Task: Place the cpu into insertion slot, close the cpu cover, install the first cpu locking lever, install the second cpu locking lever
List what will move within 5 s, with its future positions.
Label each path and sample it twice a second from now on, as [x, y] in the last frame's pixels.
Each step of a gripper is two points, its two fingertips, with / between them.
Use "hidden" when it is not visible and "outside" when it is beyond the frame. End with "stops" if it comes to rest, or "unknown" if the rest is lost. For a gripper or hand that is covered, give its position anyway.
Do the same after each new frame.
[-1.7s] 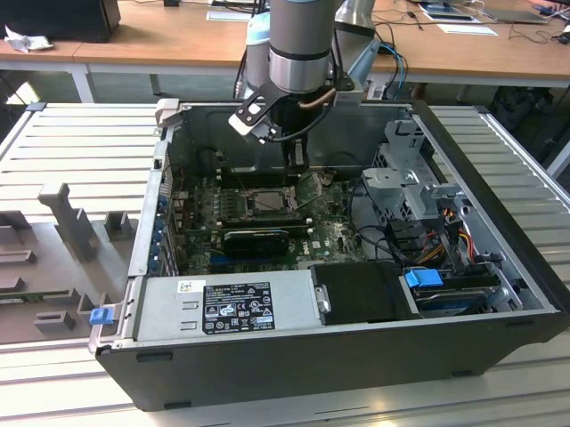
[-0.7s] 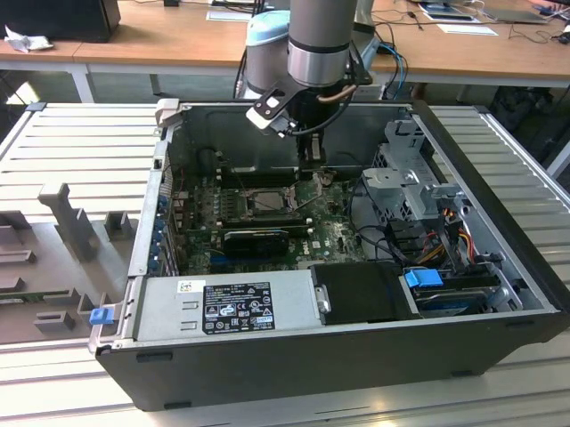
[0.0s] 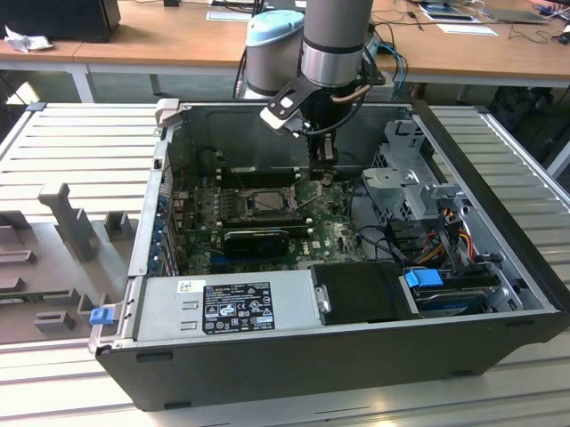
gripper: [315, 180]/[315, 179] [320, 180]/[320, 180] [327, 181]/[327, 180] [331, 182]/[331, 181] [331, 186]/[331, 185] [325, 186]/[325, 186] [324, 186]/[323, 186] [319, 186]/[319, 186] [317, 186]/[317, 186] stops

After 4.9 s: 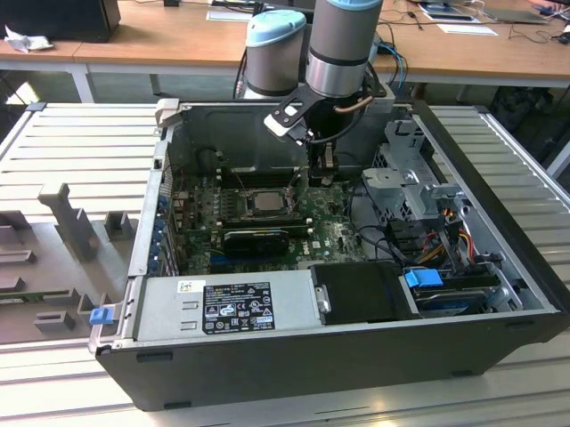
metal cpu cover: [297, 186] [297, 185] [296, 185] [295, 185] [295, 185] [294, 185] [293, 184] [291, 185] [287, 186] [283, 187] [279, 188]
gripper: [313, 186]/[313, 186] [312, 186]/[312, 186] [311, 186]/[311, 186] [310, 186]/[310, 186] [308, 186]/[308, 186] [307, 186]/[307, 186] [306, 186]/[306, 186] [305, 186]/[304, 186] stops

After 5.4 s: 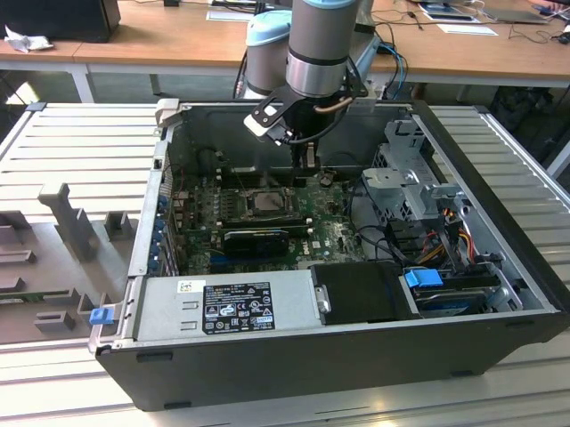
metal cpu cover: [276, 189] [269, 201] stops
gripper: [298, 187]/[298, 186] [296, 188]/[296, 188] [277, 192]/[277, 191] [270, 192]/[270, 191] [270, 191]/[270, 191] [270, 189]/[270, 189] [270, 188]/[270, 187] [270, 184]/[270, 184] [270, 181]/[270, 180] [271, 177]/[271, 177] [271, 172]/[271, 171]

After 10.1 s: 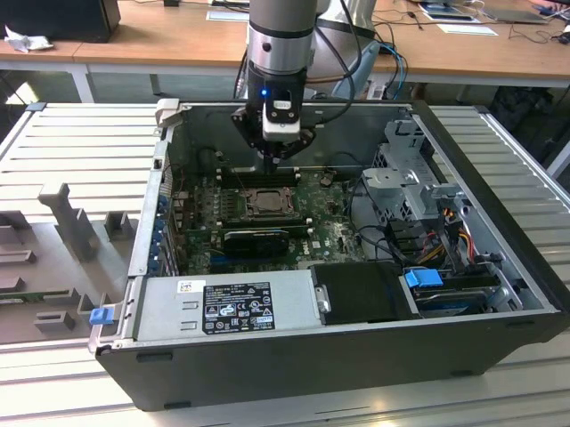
gripper: [270, 173]/[269, 173] [269, 173]/[269, 173] [269, 173]/[269, 173] [269, 174]/[269, 173] [269, 174]/[268, 174] [269, 174]/[268, 174] [268, 175]/[268, 175] [261, 175]/[261, 175] [251, 175]/[251, 175] [241, 175]/[241, 175] [228, 175]/[228, 175]

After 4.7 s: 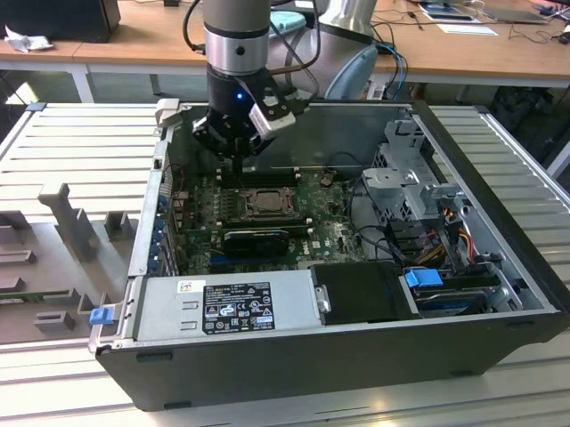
cpu locking lever: [237, 176] [237, 176] [237, 176] [237, 176] [237, 176] [238, 176] [245, 174] [259, 179] [264, 181] stops
gripper: [236, 175]/[236, 175] [223, 175]/[223, 175] [222, 172]/[221, 172] [223, 169]/[222, 169] [222, 170]/[222, 170] [224, 168]/[224, 168] [235, 168]/[234, 168] [254, 167]/[254, 167] [264, 167]/[264, 167] [264, 170]/[264, 170] [264, 175]/[264, 175]

